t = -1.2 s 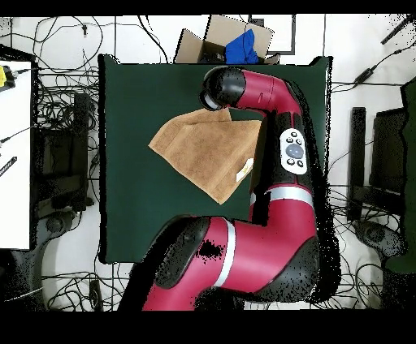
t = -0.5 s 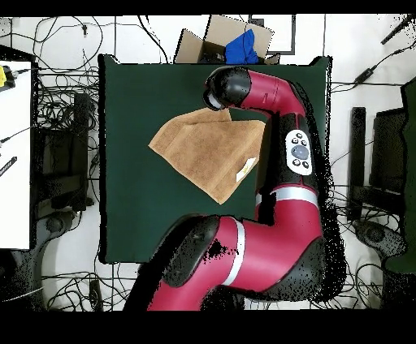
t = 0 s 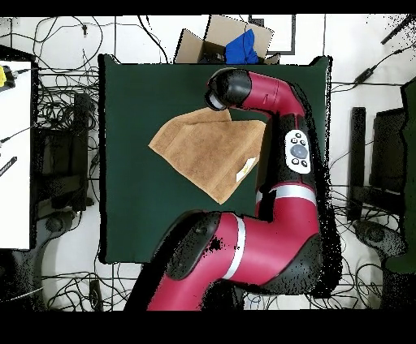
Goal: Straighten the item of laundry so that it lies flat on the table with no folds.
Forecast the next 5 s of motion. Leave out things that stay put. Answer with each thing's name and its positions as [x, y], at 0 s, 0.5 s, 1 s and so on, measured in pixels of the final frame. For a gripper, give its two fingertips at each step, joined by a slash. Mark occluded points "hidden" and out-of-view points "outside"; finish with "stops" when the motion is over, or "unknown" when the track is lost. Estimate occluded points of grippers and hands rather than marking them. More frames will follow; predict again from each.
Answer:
gripper: [219, 85]/[227, 94] [217, 93]/[225, 101] [216, 98]/[224, 107] [219, 99]/[227, 108] [229, 101]/[237, 109] [228, 101]/[237, 109] [227, 100]/[236, 108] [226, 100]/[235, 108] [224, 100]/[232, 108] [212, 95]/[221, 103] [208, 95]/[217, 103]

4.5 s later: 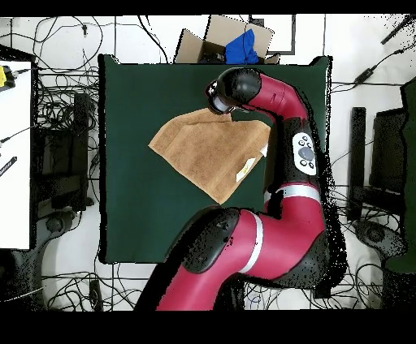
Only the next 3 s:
gripper: [211, 95]/[221, 103] [208, 96]/[217, 104] [209, 97]/[218, 105] [211, 95]/[220, 103] [217, 98]/[219, 100] [219, 99]/[219, 99] [220, 93]/[220, 93]

